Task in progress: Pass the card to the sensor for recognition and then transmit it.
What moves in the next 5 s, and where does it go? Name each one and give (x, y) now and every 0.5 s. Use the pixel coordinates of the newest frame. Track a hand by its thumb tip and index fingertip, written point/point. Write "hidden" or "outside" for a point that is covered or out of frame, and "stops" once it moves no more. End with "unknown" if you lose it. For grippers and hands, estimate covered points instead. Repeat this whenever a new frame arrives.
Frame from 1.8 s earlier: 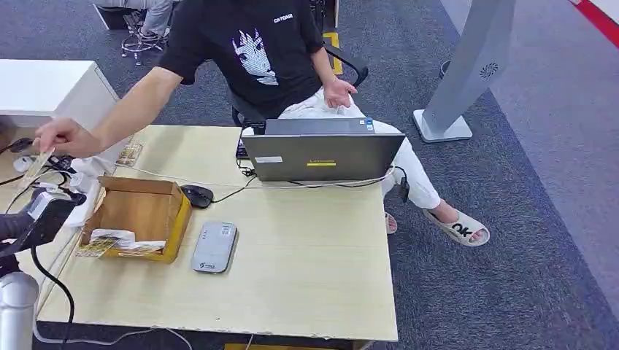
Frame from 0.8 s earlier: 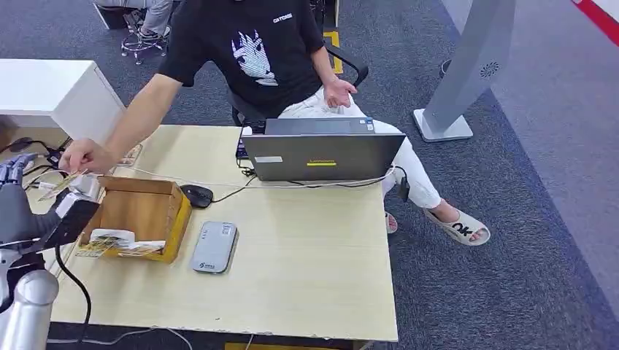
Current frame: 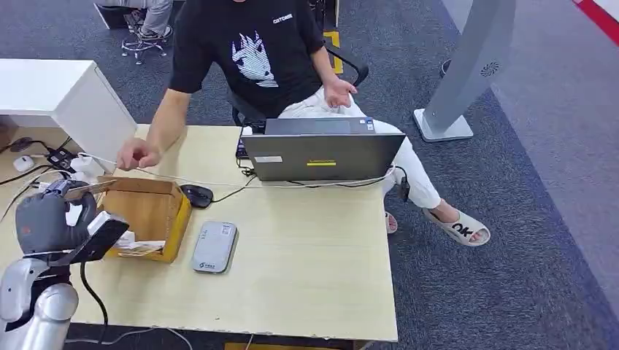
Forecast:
yellow printed card: (92, 186) (171, 188) (212, 201) (216, 217) (212, 222) (211, 220) (212, 220) (211, 219) (210, 217) (209, 215) (209, 212)
robot hand: (87, 192)/(83, 184) (167, 195)/(163, 183) (209, 206)/(207, 193) (211, 220)/(211, 207) (207, 225)/(207, 211) (207, 224)/(207, 210) (209, 223)/(209, 209) (208, 222)/(208, 208) (208, 220)/(208, 207) (207, 218)/(207, 205) (207, 215)/(207, 202)
human hand on the left: (140, 165)/(126, 169) (150, 176)/(137, 183) (154, 176)/(138, 184) (155, 177)/(138, 184) (155, 177)/(138, 184) (156, 177)/(140, 184) (157, 177)/(141, 184) (157, 177)/(141, 184) (156, 177)/(141, 184) (156, 177)/(140, 184) (164, 177)/(149, 183)
human hand on the right: (356, 92)/(348, 105) (358, 92)/(351, 105) (359, 98)/(353, 110) (360, 106)/(356, 114) stops

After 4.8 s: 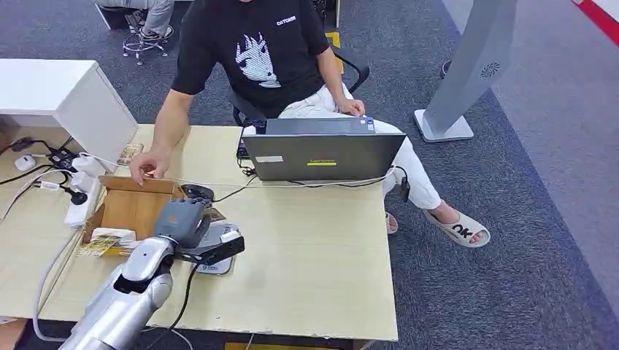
yellow printed card: (209, 214) (208, 209) (202, 186) (141, 116) (134, 104) (196, 135) (205, 141) (214, 146) (218, 149) (221, 150) (225, 151)
robot hand: (207, 217)/(207, 204) (206, 213)/(206, 199) (199, 192)/(197, 179) (136, 122)/(131, 108) (133, 123)/(118, 97) (161, 140)/(120, 73) (170, 197)/(131, 129) (180, 254)/(142, 184) (150, 284)/(119, 215) (123, 289)/(99, 222) (114, 268)/(96, 205)
human hand on the left: (157, 177)/(140, 184) (174, 176)/(161, 181) (210, 180)/(206, 199) (148, 115)/(147, 124) (141, 103)/(127, 113) (192, 134)/(196, 141) (200, 139)/(205, 147) (208, 143)/(213, 153) (214, 146)/(219, 156) (217, 148)/(222, 159) (217, 149)/(224, 163)
human hand on the right: (364, 108)/(360, 116) (364, 108)/(360, 116) (364, 108)/(360, 116) (364, 108)/(360, 116) (364, 108)/(360, 116) (364, 108)/(360, 116) (364, 108)/(360, 116) (364, 107)/(360, 115) (359, 106)/(355, 115) (333, 103)/(332, 113) (276, 99)/(283, 110)

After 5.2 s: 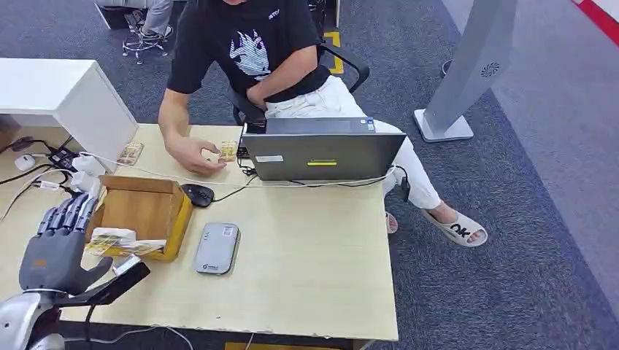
yellow printed card: (98, 248) hidden hidden hidden (135, 249) (135, 249) hidden (95, 251) (95, 251) hidden hidden
robot hand: (110, 259)/(95, 198) (117, 258)/(109, 215) (124, 257)/(122, 232) (127, 255)/(130, 241) (127, 251)/(130, 240) (127, 250)/(130, 240) (121, 225)/(126, 217) (106, 189)/(112, 182) (99, 174)/(106, 168) (114, 188)/(96, 152) (125, 201)/(92, 143)
human hand on the left: (217, 150)/(224, 164) (190, 161)/(189, 173) (164, 172)/(154, 181) (147, 179)/(134, 186) (145, 180)/(134, 186) (145, 180)/(134, 187) (146, 180)/(135, 187) (132, 173)/(122, 179) (134, 210)/(124, 220) (138, 238)/(122, 251) (131, 246)/(116, 256)

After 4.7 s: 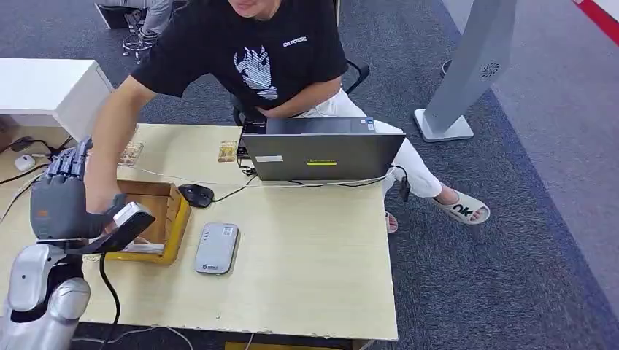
yellow printed card: hidden hidden (104, 249) (103, 249) (102, 249) (102, 248) (101, 248) (101, 250) hidden (122, 251) (138, 244)
robot hand: (123, 196)/(89, 140) (126, 204)/(95, 145) (116, 226)/(99, 164) (112, 243)/(102, 180) (108, 259)/(106, 196) (106, 270)/(108, 206) (106, 270)/(107, 208) (114, 268)/(115, 207) (127, 270)/(129, 211) (132, 262)/(138, 230) (127, 244)/(132, 233)
human hand on the left: (135, 239)/(116, 251) (128, 250)/(116, 259) (142, 169)/(133, 174) (148, 174)/(135, 182) (154, 180)/(137, 189) (157, 182)/(138, 192) (158, 182)/(138, 192) (157, 182)/(137, 192) (154, 186)/(133, 195) stops
human hand on the right: (257, 108)/(266, 117) (257, 108)/(266, 117) (251, 103)/(261, 114) (257, 82)/(263, 93) (264, 61)/(264, 71) (267, 36)/(264, 44) (266, 25)/(261, 31) (268, 24)/(263, 29) (265, 26)/(259, 32) (257, 65)/(260, 74) (269, 108)/(274, 116)

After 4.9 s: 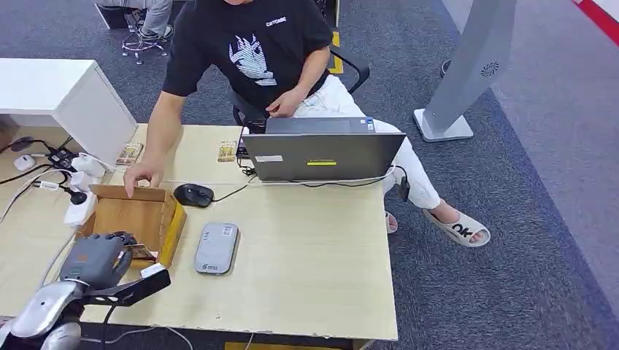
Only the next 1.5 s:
yellow printed card: (138, 252) (136, 211) (113, 162) (80, 126)
robot hand: (129, 252)/(133, 241) (121, 211)/(126, 200) (96, 159)/(100, 149) (64, 120)/(68, 109)
human hand on the left: (153, 188)/(131, 197) (154, 187)/(131, 196) (130, 162)/(109, 176) (93, 126)/(75, 148)

